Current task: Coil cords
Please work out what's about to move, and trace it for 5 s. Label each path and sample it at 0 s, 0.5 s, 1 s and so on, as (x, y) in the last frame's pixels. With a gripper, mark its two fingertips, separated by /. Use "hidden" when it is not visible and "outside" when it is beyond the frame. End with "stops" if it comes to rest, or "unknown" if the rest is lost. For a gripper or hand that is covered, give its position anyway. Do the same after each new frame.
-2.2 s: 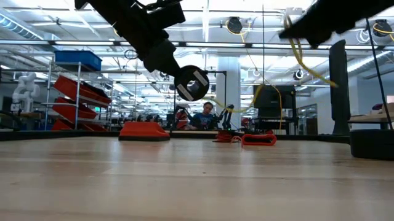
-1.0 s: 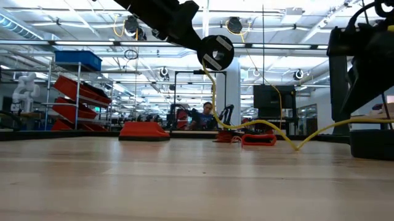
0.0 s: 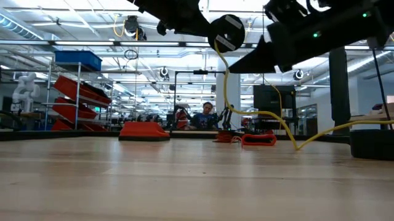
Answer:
black spool with white labels: (227, 33) (227, 32) (226, 31) (223, 30) (213, 51) (211, 57) (202, 85) (193, 112) (197, 122) (201, 132) (203, 135)
yellow cord: (284, 122) (284, 121) (290, 119) (301, 116) (298, 91) (310, 105) (305, 122) (299, 138) stops
robot's left gripper: (214, 33)/(214, 33) (216, 31)/(216, 31) (203, 49)/(203, 49) (210, 31)/(210, 31) (203, 47)/(203, 47) (201, 53)/(201, 53) (193, 72)/(193, 72) (187, 106)/(187, 106) (188, 120)/(187, 126) (196, 75)/(198, 82) (210, 46)/(211, 47)
robot's right gripper: (231, 69)/(235, 69) (222, 72)/(224, 73) (220, 41)/(220, 41) (248, 75)/(248, 75) (249, 4)/(249, 4) (275, 59)/(275, 59) (285, 57)/(283, 63) (285, 43)/(281, 51) (285, 41)/(282, 50) (277, 70)/(276, 71) (245, 99)/(248, 96)

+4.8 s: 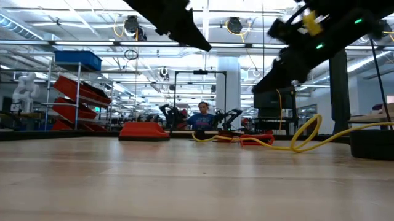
black spool with red winding: (225, 136) (225, 136) (225, 136) (226, 136) (231, 123) (241, 90) (251, 57) (250, 41) (250, 36) (253, 42) (249, 34)
thin red cord: (235, 139) (235, 139) (235, 139) (236, 138) (238, 133) (239, 122) (240, 110) (242, 104) (243, 102) (248, 98) (254, 94)
red plastic cord winder: (257, 139) (257, 139) (257, 139) (257, 139) (260, 140) (268, 140) (276, 141) stops
robot's left gripper: (206, 47)/(209, 48) (224, 62)/(228, 64) (222, 97)/(228, 101) (221, 91)/(227, 95) (221, 91)/(228, 95) (220, 90)/(227, 95) (219, 54)/(229, 55) (221, 49)/(231, 48) (223, 53)/(233, 53) (231, 52)/(231, 52) (242, 18)/(242, 18)
robot's right gripper: (254, 90)/(256, 88) (231, 116)/(233, 112) (221, 132)/(222, 127) (223, 135)/(225, 131) (225, 133)/(226, 133) (234, 108)/(234, 108) (250, 52)/(250, 52) (251, 32)/(251, 32) (249, 26)/(249, 27) (250, 28)/(250, 28) (246, 32)/(246, 33)

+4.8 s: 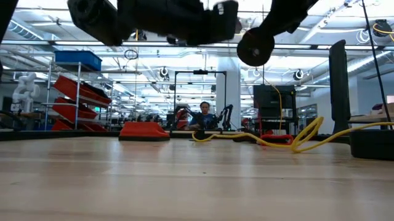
black spool with red winding: (255, 47) (239, 14) (253, 26) (257, 26) (251, 9) (267, 18) (278, 8) (290, 13) (302, 19) (297, 16) (267, 3)
thin red cord: (252, 95) (256, 93) (242, 89) (247, 89) (266, 92) (262, 94) (249, 96) (250, 95) (251, 95) (244, 95) (228, 95)
robot's left gripper: (230, 34)/(230, 34) (236, 43)/(236, 43) (218, 23)/(218, 23) (242, 27)/(242, 27) (241, 43)/(244, 42) (240, 36)/(250, 32) (233, 38)/(243, 37) (237, 19)/(247, 18) (240, 48)/(245, 49) (227, 5)/(233, 1) (232, 22)/(236, 19)
robot's right gripper: (255, 39)/(255, 40) (234, 4)/(234, 5) (269, 34)/(269, 34) outside outside/(252, 0) (269, 17)/(269, 17) outside outside (300, 12)/(299, 12) outside outside

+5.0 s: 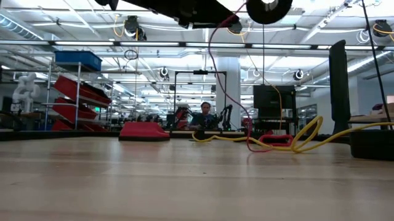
black spool with red winding: (268, 3) (253, 6) (246, 5) (247, 8) (243, 17) (242, 19) (240, 21) (240, 24) (241, 29) (242, 35) (239, 33)
thin red cord: (228, 95) (223, 95) (222, 94) (222, 95) (218, 97) (217, 98) (217, 100) (217, 101) stops
robot's left gripper: (232, 21)/(236, 19) (233, 20)/(237, 18) (237, 10)/(238, 9) (237, 12)/(237, 11) (232, 20)/(232, 20) (233, 20)/(233, 20) (232, 22)/(232, 22) (228, 28)/(228, 28) (216, 34)/(219, 36) (218, 40)/(220, 39) (212, 8)/(214, 2)
robot's right gripper: outside outside outside outside (263, 13)/(259, 15) (260, 12)/(257, 14) (251, 22)/(251, 22) (247, 28)/(247, 28) (255, 33)/(255, 33) (253, 34)/(253, 34) (251, 33)/(251, 33)

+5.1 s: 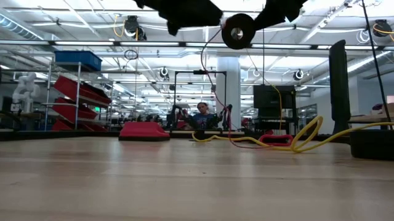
black spool with red winding: (238, 32) (239, 32) (239, 33) (239, 33) (239, 33) (235, 29) (233, 26) (251, 30) (256, 42) (249, 38) (248, 35)
thin red cord: (220, 101) (222, 103) (220, 102) (220, 102) (225, 98) (232, 99) (217, 103) (203, 96) (212, 88) (226, 100) (211, 103)
robot's left gripper: (219, 20)/(221, 14) (227, 36)/(231, 33) (218, 27)/(223, 24) (223, 36)/(228, 32) (228, 27)/(228, 27) (245, 28)/(245, 27) (235, 75)/(235, 75) (205, 68)/(205, 68) (222, 24)/(222, 24) (233, 71)/(233, 71) (228, 72)/(234, 71)
robot's right gripper: (249, 31)/(249, 31) (249, 31)/(249, 31) (250, 32)/(250, 32) (250, 32)/(250, 32) (250, 32)/(250, 32) (246, 28)/(246, 28) (245, 25)/(245, 25) (260, 29)/(260, 29) (266, 42)/(266, 42) (259, 35)/(259, 35) (259, 34)/(259, 34)

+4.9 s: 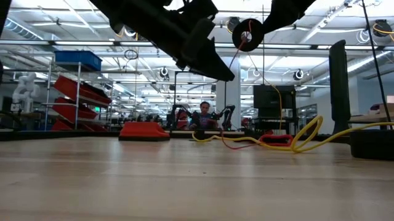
black spool with red winding: (248, 35) (247, 33) (242, 26) (239, 26) (239, 26) (239, 26) (239, 26) (242, 22) (254, 31) (256, 31) (256, 27)
thin red cord: (211, 104) (210, 102) (208, 100) (207, 102) (207, 103) (216, 109) (211, 116) (208, 117) (206, 114) (208, 115) (210, 115)
robot's left gripper: (229, 77)/(232, 77) (238, 35)/(247, 26) (239, 27)/(247, 17) (240, 28)/(245, 21) (245, 19)/(245, 18) (254, 39)/(254, 39) (240, 65)/(240, 65) (230, 81)/(230, 81) (217, 82)/(217, 82) (227, 50)/(227, 50) (220, 87)/(220, 87)
robot's right gripper: (259, 34)/(259, 34) (258, 33)/(258, 33) (253, 27)/(253, 27) (249, 26)/(249, 26) (249, 26)/(249, 26) (249, 26)/(249, 26) (250, 26)/(250, 26) (252, 21)/(252, 21) (265, 30)/(265, 30) (271, 29)/(271, 29) (265, 24)/(265, 24)

